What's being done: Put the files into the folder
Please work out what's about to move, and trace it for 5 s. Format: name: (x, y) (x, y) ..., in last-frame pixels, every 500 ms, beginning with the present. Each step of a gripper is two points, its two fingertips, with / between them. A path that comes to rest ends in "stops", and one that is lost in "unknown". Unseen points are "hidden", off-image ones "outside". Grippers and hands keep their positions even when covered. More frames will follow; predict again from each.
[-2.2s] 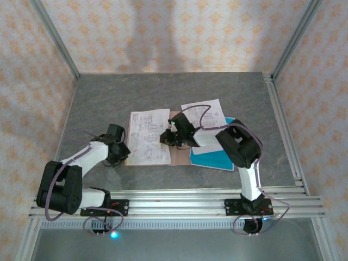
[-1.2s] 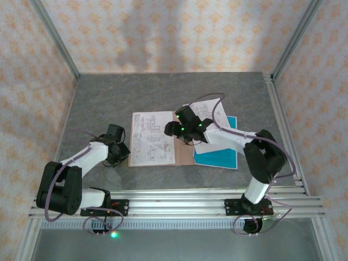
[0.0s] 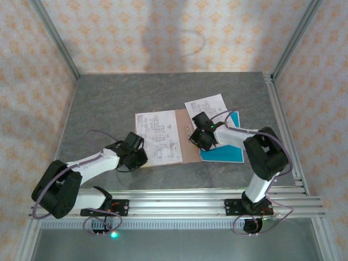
tan folder with metal clip: (186, 136) (187, 135) (187, 135) (187, 135) (187, 135) (188, 135) (188, 135) (186, 136) (183, 136) (179, 138) (176, 139)
white sheet with black drawings: (158, 138) (159, 139) (159, 139) (159, 139) (159, 138) (159, 137) (159, 136) (158, 136) (155, 136) (151, 137) (149, 138)
white drawing sheet with red stamp: (211, 121) (212, 120) (212, 120) (212, 120) (212, 120) (212, 120) (212, 121) (211, 121) (210, 123) (209, 127) (208, 129)
blue booklet: (220, 136) (222, 134) (222, 134) (222, 134) (222, 134) (222, 134) (222, 135) (221, 136) (218, 138) (214, 142) (212, 144)
robot's left gripper: (144, 162)/(144, 162) (148, 156)/(148, 156) (163, 159)/(163, 159) (160, 160)/(160, 160) (160, 160)/(160, 160) (158, 159)/(158, 159) (158, 158)/(158, 158) (158, 158)/(158, 158) (153, 158)/(153, 158) (143, 160)/(143, 160) (168, 152)/(175, 149)
robot's right gripper: (196, 143)/(196, 143) (199, 139)/(199, 139) (191, 136)/(191, 136) (192, 138)/(192, 139) (192, 139)/(192, 139) (193, 139)/(193, 139) (197, 136)/(197, 136) (193, 131)/(197, 133) (201, 132)/(206, 134) (221, 133)/(225, 136) (220, 137)/(225, 141)

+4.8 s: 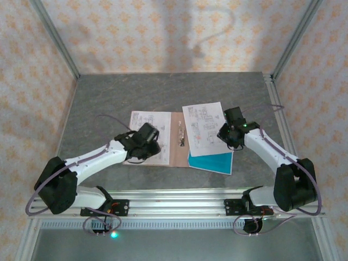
white drawing sheet with red stamp: (208, 129) (208, 129) (207, 128) (207, 128) (205, 127) (205, 124) (203, 123) (200, 122) (199, 123) (200, 123) (201, 131)
blue booklet: (212, 144) (212, 144) (212, 144) (211, 143) (208, 142) (205, 139) (204, 137) stops
robot's left gripper: (150, 152)/(156, 149) (184, 159)/(191, 158) (185, 162)/(190, 162) (190, 163)/(190, 163) (183, 157)/(183, 157) (183, 159)/(183, 159) (186, 159)/(186, 159) (183, 159)/(183, 159) stops
robot's right gripper: (222, 136)/(226, 139) (220, 138)/(225, 141) (220, 138)/(225, 141) (221, 138)/(225, 141) (221, 137)/(226, 141) (221, 137)/(226, 140) (221, 136)/(226, 140) (219, 137)/(224, 141) (206, 131)/(210, 134) (203, 134)/(207, 137) (204, 145)/(207, 147)

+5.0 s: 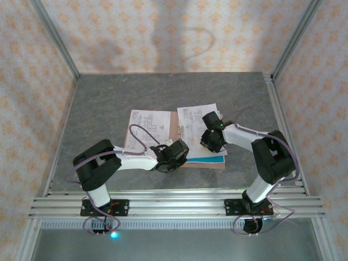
robot's right gripper: (204, 145)/(207, 147) (204, 148)/(206, 150) (204, 148)/(206, 150) (203, 150)/(205, 152) stops

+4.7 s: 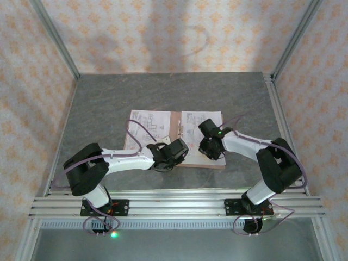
tan folder with metal clip: (175, 139) (175, 139) (175, 139) (175, 139) (175, 139) (175, 139) (175, 139) (175, 139) (175, 139) (178, 138) (182, 137)
white sheet with black drawings: (147, 136) (147, 136) (147, 136) (147, 136) (147, 136) (147, 136) (147, 136) (147, 136) (147, 136) (150, 136) (154, 137)
white drawing sheet with red stamp: (202, 138) (202, 138) (202, 138) (202, 138) (202, 138) (202, 138) (202, 139) (201, 139) (201, 139) (204, 137) (209, 134)
blue booklet: hidden hidden hidden hidden hidden hidden hidden hidden (201, 138) (204, 136) (208, 134)
robot's left gripper: (175, 158)/(179, 157) (176, 158)/(181, 156) (179, 159)/(181, 158) (180, 159)/(180, 159) (181, 160)/(181, 160) (179, 161)/(179, 161) (176, 161)/(180, 159) (160, 153)/(166, 150) (146, 148)/(149, 146) (150, 153)/(152, 152) (158, 154)/(159, 154)
robot's right gripper: (203, 152)/(206, 154) (204, 151)/(207, 153) (203, 150)/(207, 152) (204, 150)/(207, 152) (204, 149)/(208, 152) (204, 150)/(208, 152) (203, 151)/(206, 153) (202, 151)/(205, 153) (201, 147)/(206, 151) (195, 135)/(201, 139) (185, 116)/(186, 116)

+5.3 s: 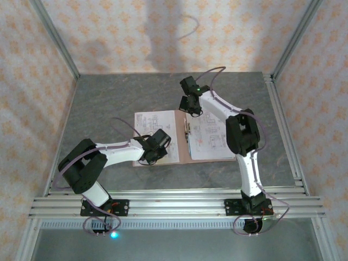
robot's right gripper: (187, 110)/(187, 111) (186, 116)/(186, 116) (186, 117)/(186, 117) (188, 121)/(188, 121) (186, 113)/(187, 113) (185, 114)/(185, 114) (185, 117)/(185, 117) (185, 118)/(185, 118) (187, 118)/(187, 118) (186, 114)/(186, 114) (184, 116)/(184, 116)

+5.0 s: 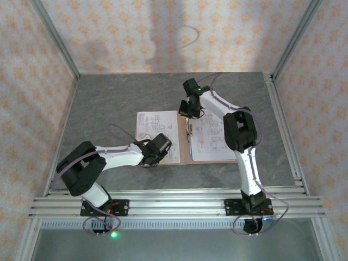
tan folder with metal clip: (184, 137) (184, 137) (184, 137) (184, 137) (186, 136) (190, 134) (193, 133) stops
white sheet with black drawings: (157, 137) (157, 137) (157, 137) (157, 137) (159, 136) (163, 135) (166, 135) stops
white drawing sheet with red stamp: (212, 134) (212, 134) (212, 134) (212, 134) (213, 133) (216, 129) (218, 127) stops
blue booklet: (210, 134) (210, 134) (210, 134) (210, 134) (212, 133) (215, 129) (217, 127) stops
robot's left gripper: (159, 155)/(160, 154) (159, 155)/(160, 154) (159, 155)/(160, 154) (159, 155)/(160, 154) (159, 155)/(160, 154) (169, 152)/(169, 152) stops
robot's right gripper: (184, 116)/(184, 116) (183, 117)/(183, 117) (184, 119)/(184, 119) (186, 126)/(186, 126) (194, 129)/(198, 132) (193, 124)/(196, 129) (197, 126)/(199, 130) (197, 128)/(198, 130) (198, 128)/(198, 129) (200, 133)/(200, 133) (202, 134)/(202, 134)

